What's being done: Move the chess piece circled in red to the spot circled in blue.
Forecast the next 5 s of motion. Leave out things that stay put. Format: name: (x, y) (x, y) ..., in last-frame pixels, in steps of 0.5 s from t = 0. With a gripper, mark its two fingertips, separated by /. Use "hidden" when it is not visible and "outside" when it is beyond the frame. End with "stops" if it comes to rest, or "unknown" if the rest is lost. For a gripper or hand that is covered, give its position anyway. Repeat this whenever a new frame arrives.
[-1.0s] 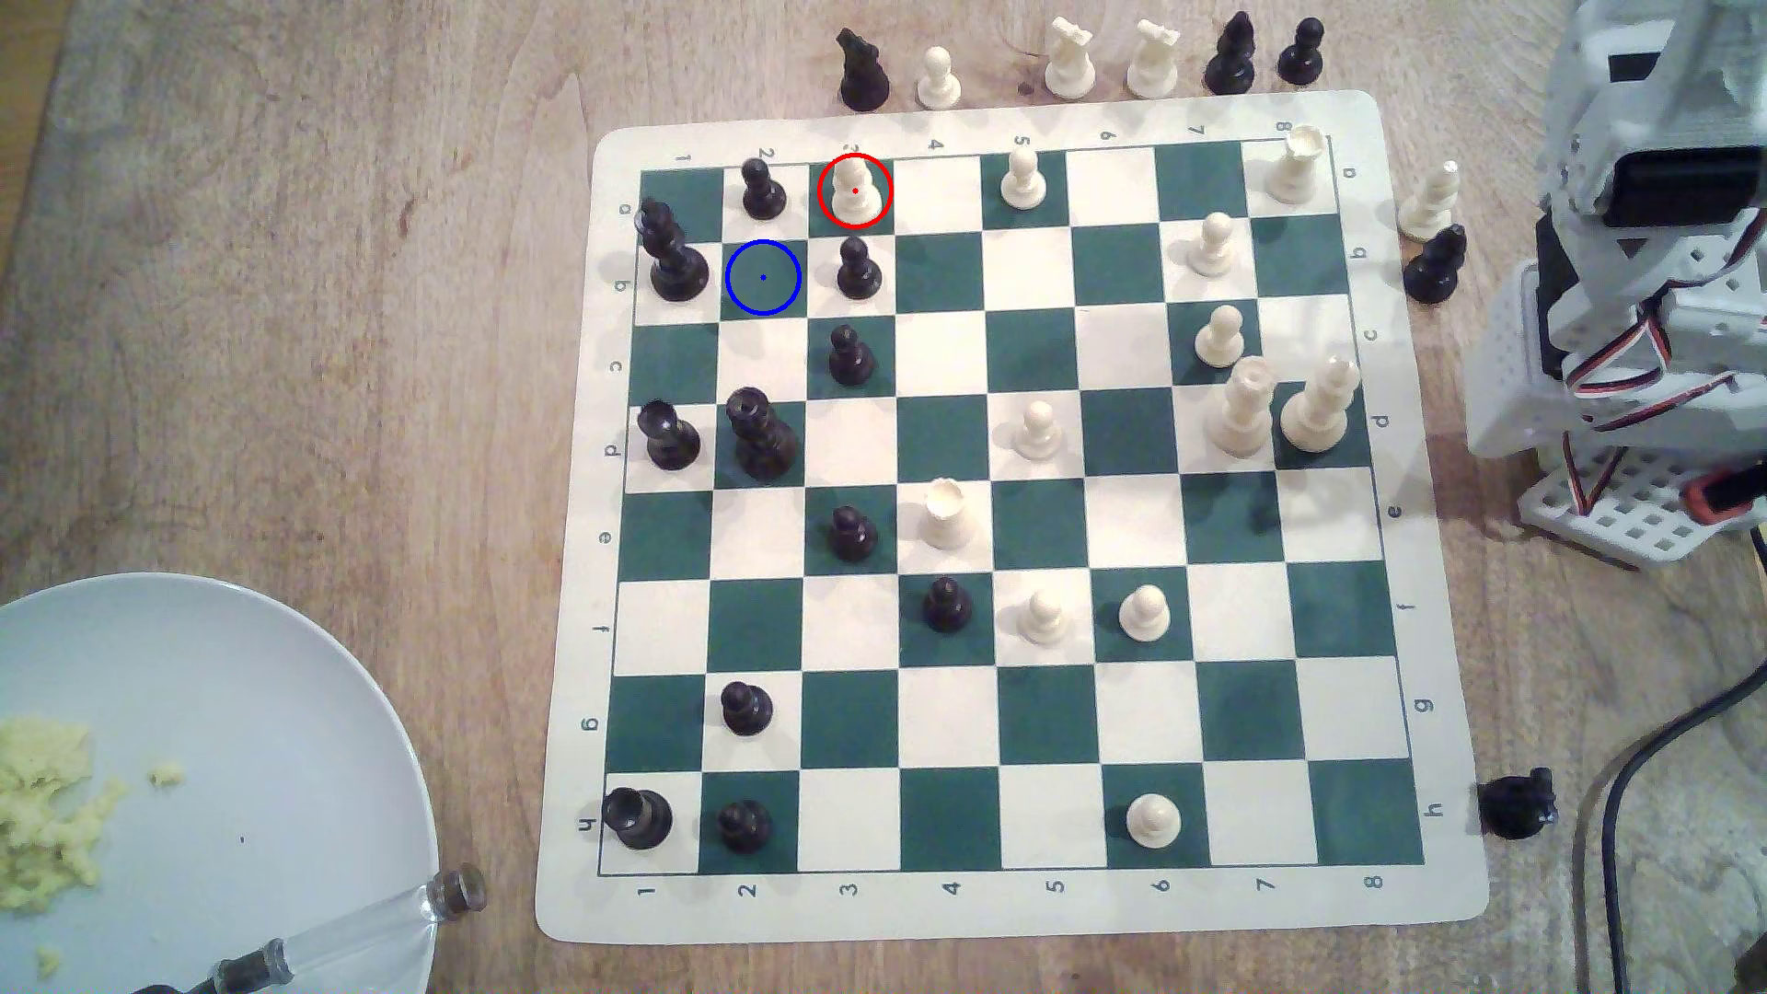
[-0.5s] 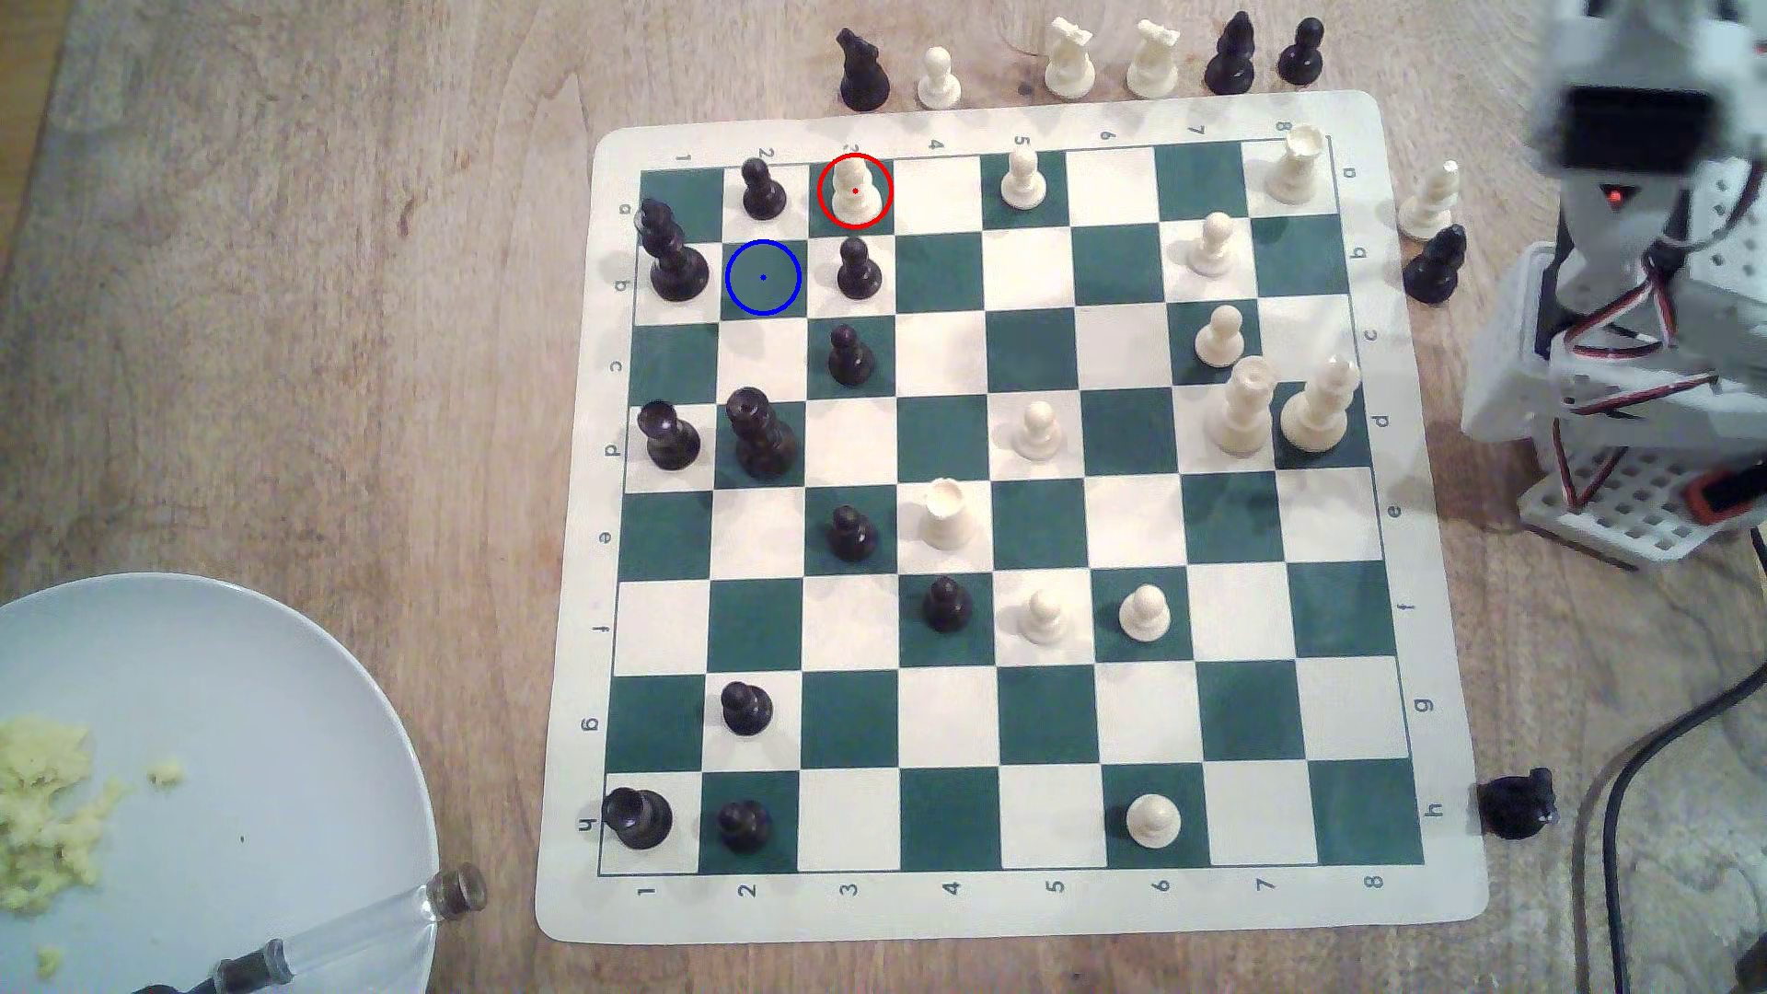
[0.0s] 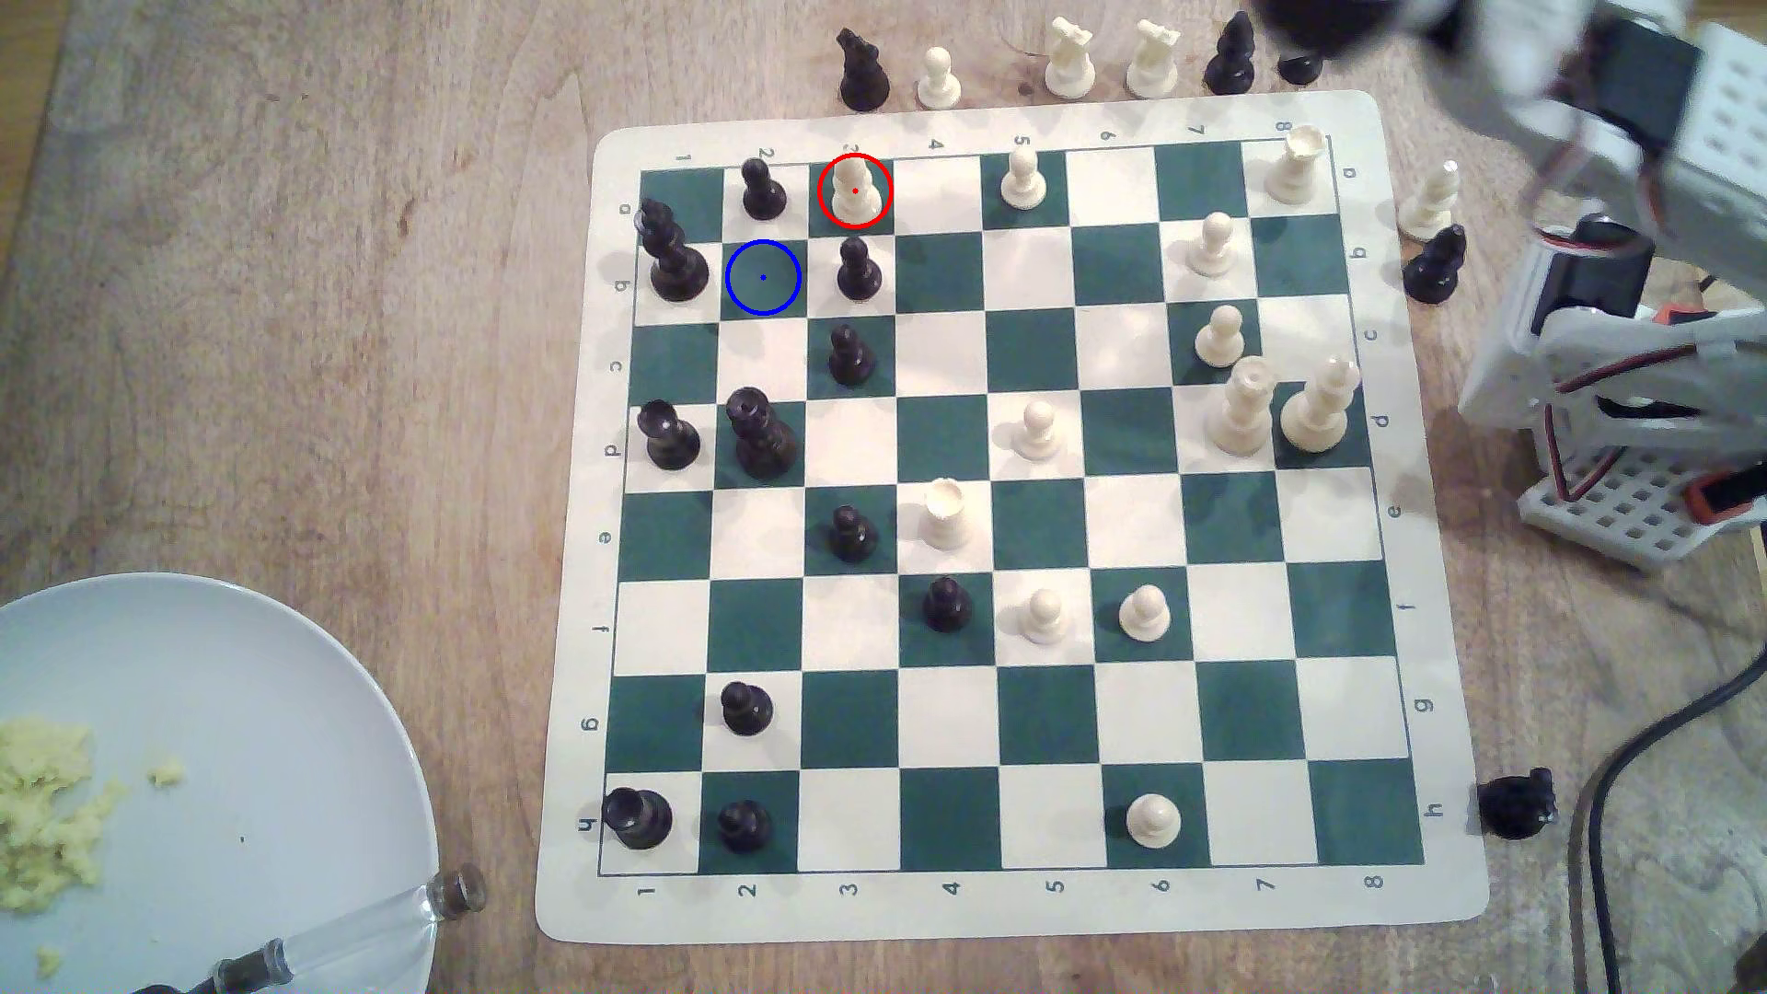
white chess pawn: (856, 191) (856, 191) (856, 191) (856, 191) (856, 191) (856, 191) (856, 191) (856, 191) (858, 188) (867, 174) (836, 141)
gripper: outside (913, 34)/(913, 34) (853, 86)/(858, 78) (840, 133)/(854, 113) (827, 167)/(841, 148) (813, 170)/(827, 149) (826, 184)/(840, 163) (830, 202)/(844, 181) (831, 201)/(840, 188) (848, 182)/(856, 168) (794, 163)/(802, 148)

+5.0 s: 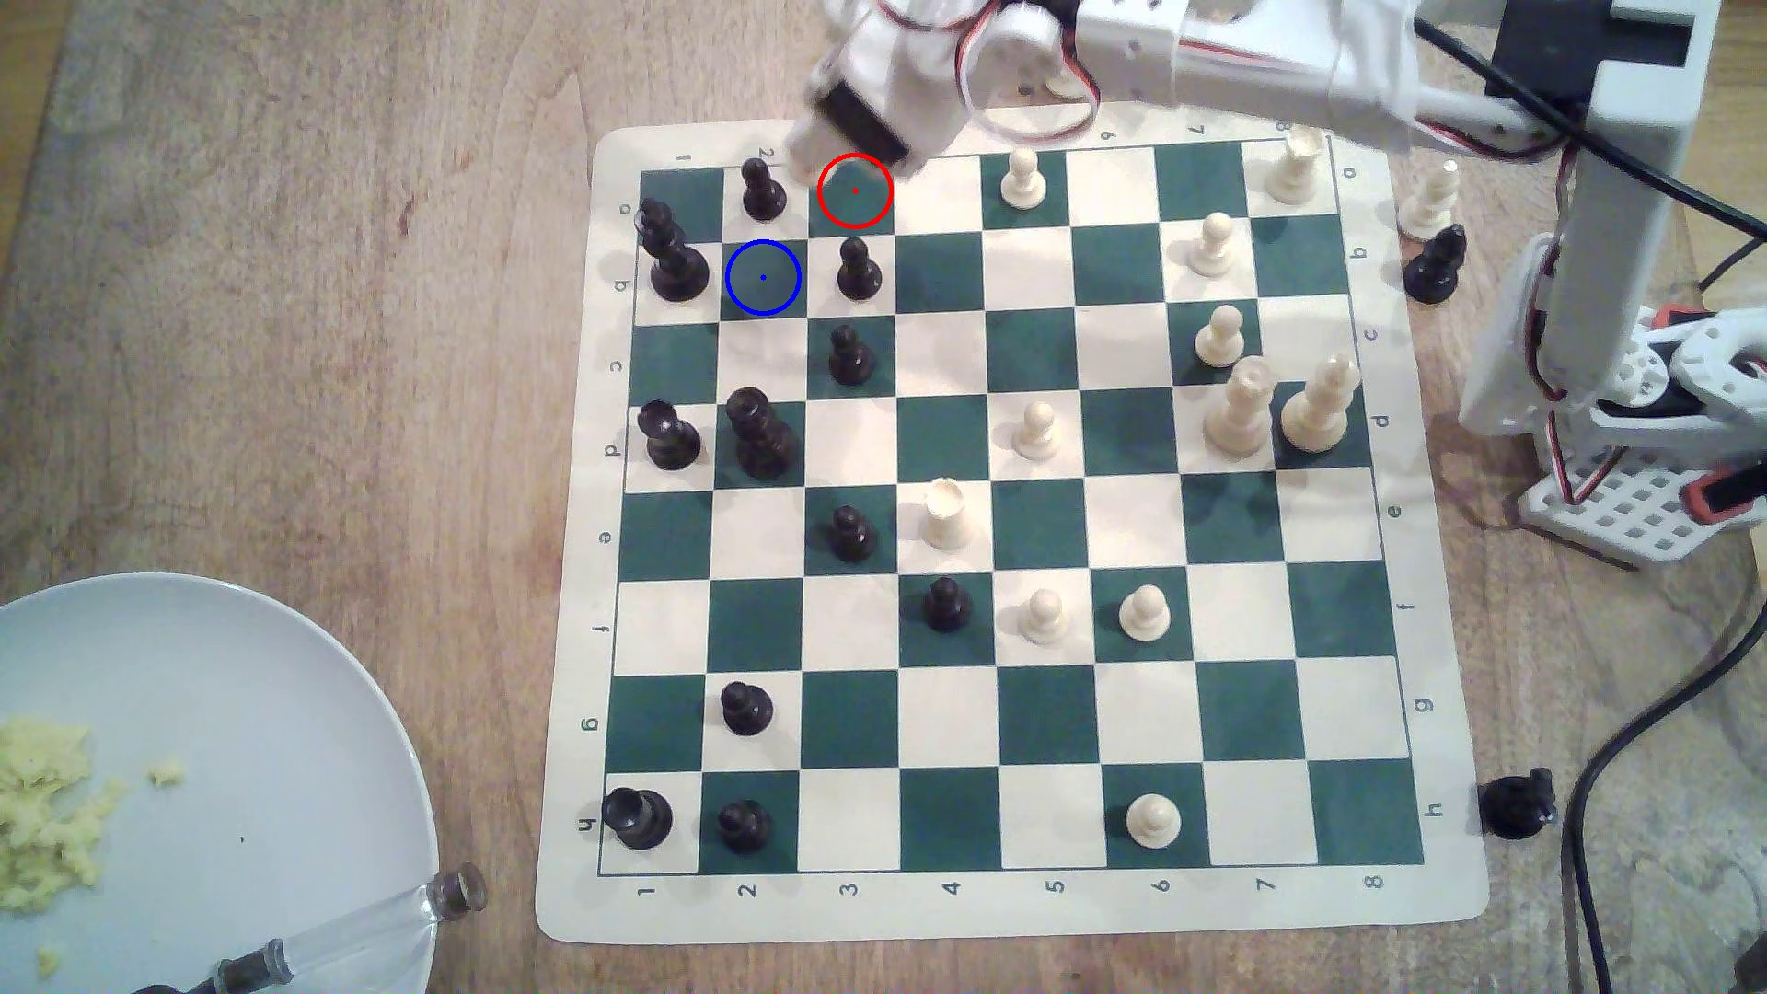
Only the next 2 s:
white chess pawn: (836, 141) (776, 199) (761, 265) stops
gripper: (794, 163)/(802, 148) (742, 229)/(748, 214) (739, 278)/(746, 263) stops

